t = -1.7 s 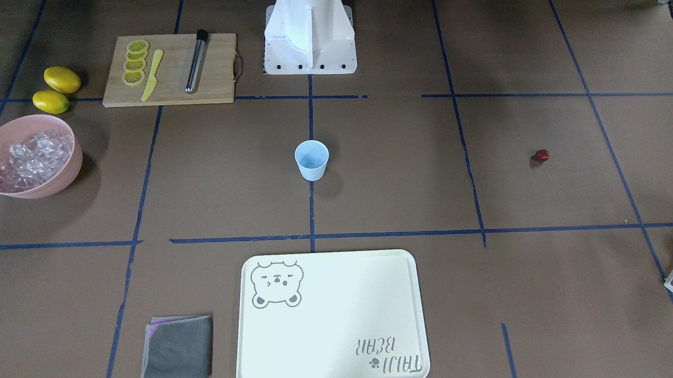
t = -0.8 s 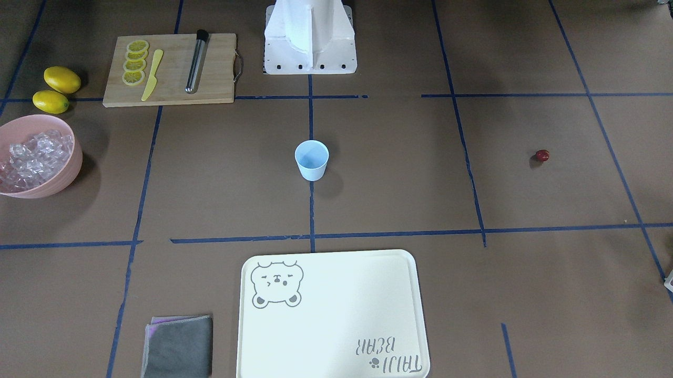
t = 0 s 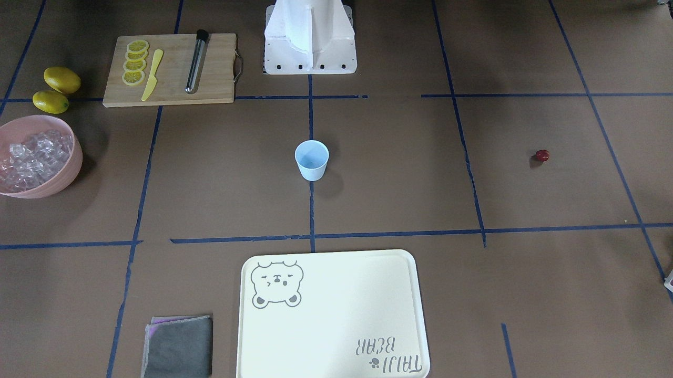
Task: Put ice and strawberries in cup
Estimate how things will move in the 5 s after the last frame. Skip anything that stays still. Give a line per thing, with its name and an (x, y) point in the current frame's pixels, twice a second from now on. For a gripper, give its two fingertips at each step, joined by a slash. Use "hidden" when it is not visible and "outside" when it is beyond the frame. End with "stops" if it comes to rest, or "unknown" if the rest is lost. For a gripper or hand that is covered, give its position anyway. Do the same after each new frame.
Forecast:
clear ice cube: (17, 151) (17, 151) (17, 151) (16, 151) (16, 151) (14, 148) (9, 135) (105, 133) (217, 133) (298, 138) (315, 155)
left gripper: outside outside (30, 141)/(1, 147) (28, 144)/(3, 150) (27, 148)/(6, 153) (24, 147)/(6, 152) (20, 135)/(3, 140) (116, 133)/(99, 138) (226, 133)/(212, 136) (305, 138)/(293, 141) (323, 150)/(309, 154)

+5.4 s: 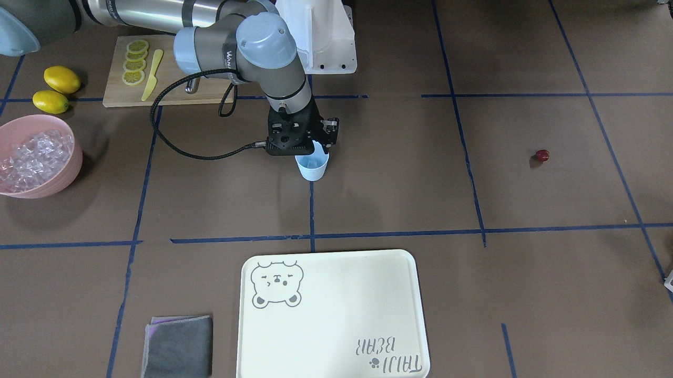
clear ice cube: (43, 147) (43, 147) (43, 147) (43, 147) (43, 147) (43, 147) (43, 147) (43, 147) (43, 146) (45, 139) (81, 131)
left gripper: (327, 151)/(303, 155) (259, 144)/(229, 148) (189, 137)/(154, 142) (91, 135)/(53, 143) (59, 136)/(20, 145) (61, 138)/(22, 147) (61, 140)/(25, 149) (57, 143)/(30, 150) (54, 145)/(34, 149) (53, 138)/(37, 143) (89, 130)/(74, 134)

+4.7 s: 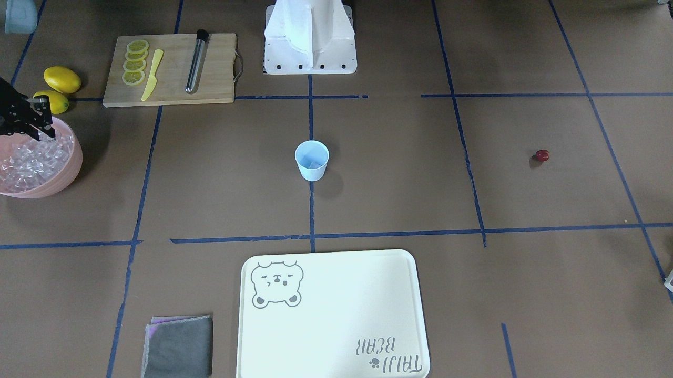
clear ice cube: (45, 135) (115, 126) (187, 136) (259, 148) (306, 158) (313, 165) stops
left gripper: (53, 135)/(38, 140) (122, 125)/(108, 128) (194, 135)/(180, 137) (265, 148)/(252, 149) (311, 155)/(296, 156) (316, 154)/(291, 153) (216, 147)/(188, 149) (122, 142)/(90, 146) (46, 144)/(7, 148) (47, 147)/(6, 155) (54, 151)/(13, 162)

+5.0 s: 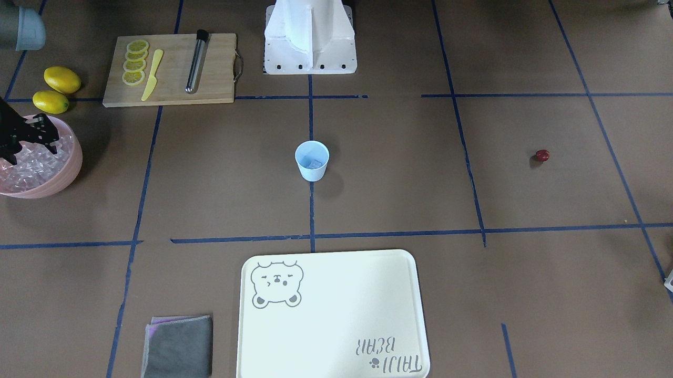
clear ice cube: (37, 163) (37, 163) (37, 162) (38, 162) (120, 148) (220, 135) (279, 140) (307, 150) (311, 154) (311, 160) (311, 163)
left gripper: (55, 151)/(14, 163) (53, 156)/(17, 167) (51, 159)/(22, 168) (48, 161)/(29, 165) (129, 147)/(113, 149) (228, 135)/(213, 136) (287, 140)/(273, 140) (314, 149)/(298, 149) (318, 152)/(295, 151) (315, 149)/(285, 148) outside

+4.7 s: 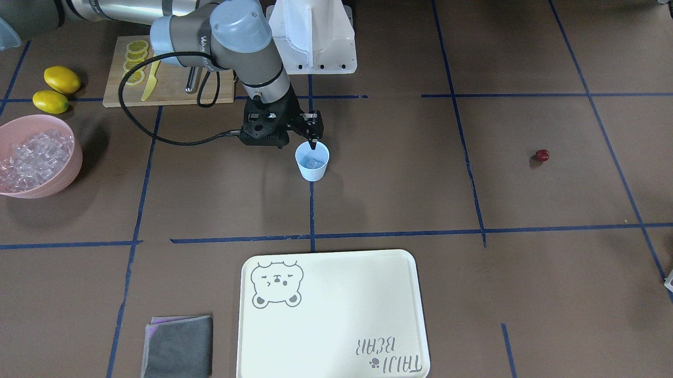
red strawberry: (542, 155) (542, 155) (542, 155) (542, 155) (542, 155) (542, 155) (542, 155) (509, 152) (454, 146) (399, 141) (359, 141)
right gripper: outside outside outside (553, 149)/(592, 149) (540, 157)/(576, 157) (535, 157)/(567, 157) (529, 157)/(557, 158) (496, 153)/(520, 155) (444, 147)/(463, 150) (391, 142)/(406, 145) (352, 142)/(365, 145)

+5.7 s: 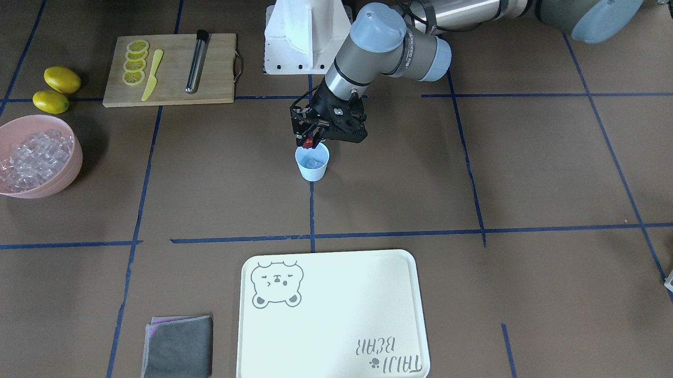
red strawberry: (307, 143) (307, 149) (307, 156) stops
right gripper: (300, 144)/(313, 146) (345, 144)/(362, 147) (389, 145)/(411, 149) (459, 145)/(483, 151) (604, 144)/(629, 153) outside outside outside outside outside outside

